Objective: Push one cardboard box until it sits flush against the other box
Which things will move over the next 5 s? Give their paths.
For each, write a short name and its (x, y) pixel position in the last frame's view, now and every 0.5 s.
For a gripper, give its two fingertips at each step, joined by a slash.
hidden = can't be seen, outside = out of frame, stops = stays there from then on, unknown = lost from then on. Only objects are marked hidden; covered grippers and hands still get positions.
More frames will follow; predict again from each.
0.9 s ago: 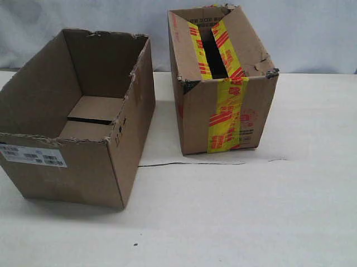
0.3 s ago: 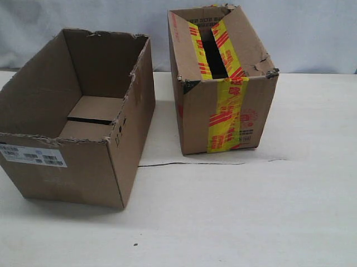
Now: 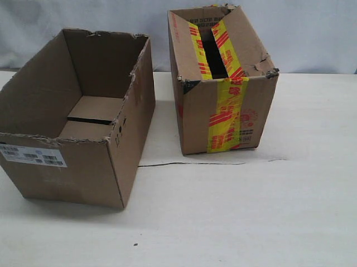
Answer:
open cardboard box with white label: (76, 118) (76, 118) (76, 118) (81, 116) (95, 108) (121, 95) (132, 89) (139, 91) (145, 92) stops
cardboard box with yellow tape: (220, 81) (220, 81) (220, 81) (220, 81) (220, 81) (226, 80) (230, 80) (236, 80) (242, 80) stops
robot's left gripper: outside outside outside outside (26, 107)/(26, 107) (62, 95)/(62, 95) (73, 72)/(73, 72) (52, 89)/(52, 89) (82, 117)/(82, 117) (65, 113)/(65, 113) (109, 151)/(109, 151)

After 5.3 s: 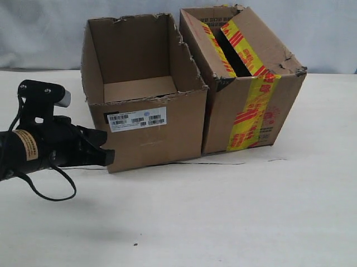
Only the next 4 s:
open cardboard box with white label: (143, 92) (141, 88) (139, 86) stops
robot's left gripper: (104, 137)/(104, 137) (94, 117)/(94, 117) (33, 109)/(33, 109) outside outside outside stops

